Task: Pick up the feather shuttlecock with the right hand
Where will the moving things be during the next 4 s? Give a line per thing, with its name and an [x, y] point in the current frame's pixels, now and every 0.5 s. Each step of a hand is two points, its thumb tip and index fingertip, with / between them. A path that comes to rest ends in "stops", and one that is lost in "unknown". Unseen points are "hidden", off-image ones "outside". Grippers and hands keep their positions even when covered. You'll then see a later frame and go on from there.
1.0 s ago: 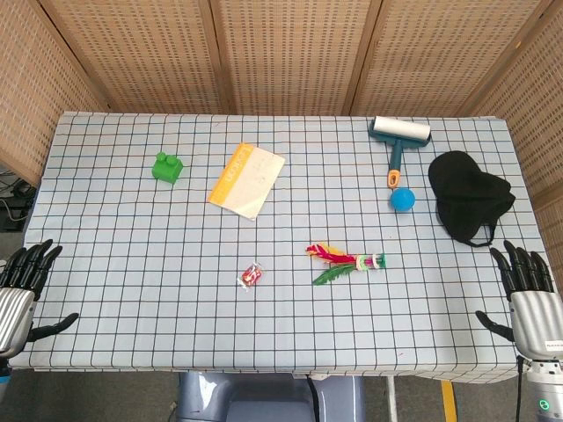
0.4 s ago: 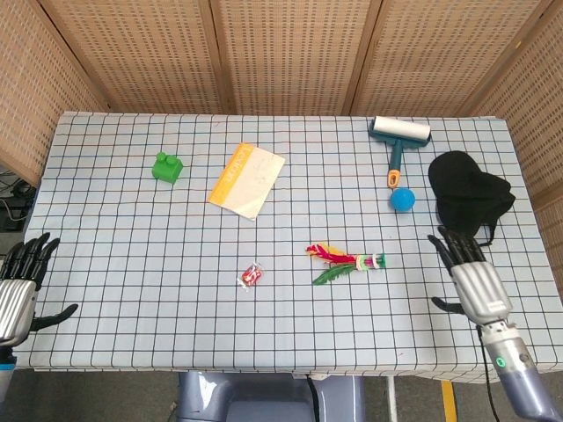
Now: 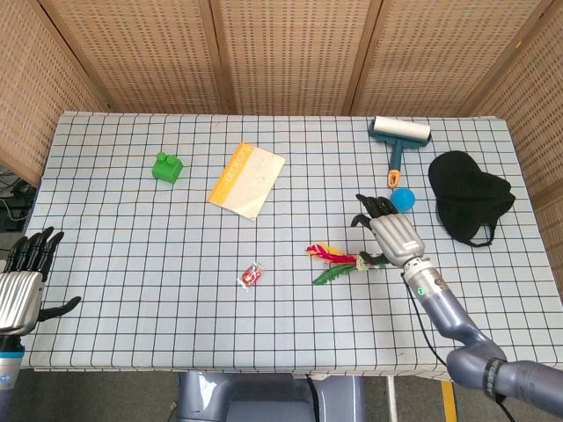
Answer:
colorful feather shuttlecock: [347, 262] [347, 262] [347, 262] [345, 260] [320, 244] [298, 232] [302, 232] [306, 231] [309, 231]
left robot hand: [80, 299]/[63, 232] [83, 297]/[66, 232] [81, 296]/[64, 230] [81, 296]/[63, 230] [83, 298]/[67, 232] [83, 300]/[65, 233] [83, 304]/[67, 237] [83, 309]/[68, 241] [84, 312]/[69, 244]
right robot hand: [361, 253]/[353, 225] [327, 251]/[322, 237] [322, 251]/[318, 243] [320, 250]/[318, 244] [312, 236]/[310, 230] [317, 227]/[315, 221] [364, 249]/[362, 223] [411, 272]/[409, 226] [449, 290]/[447, 228]

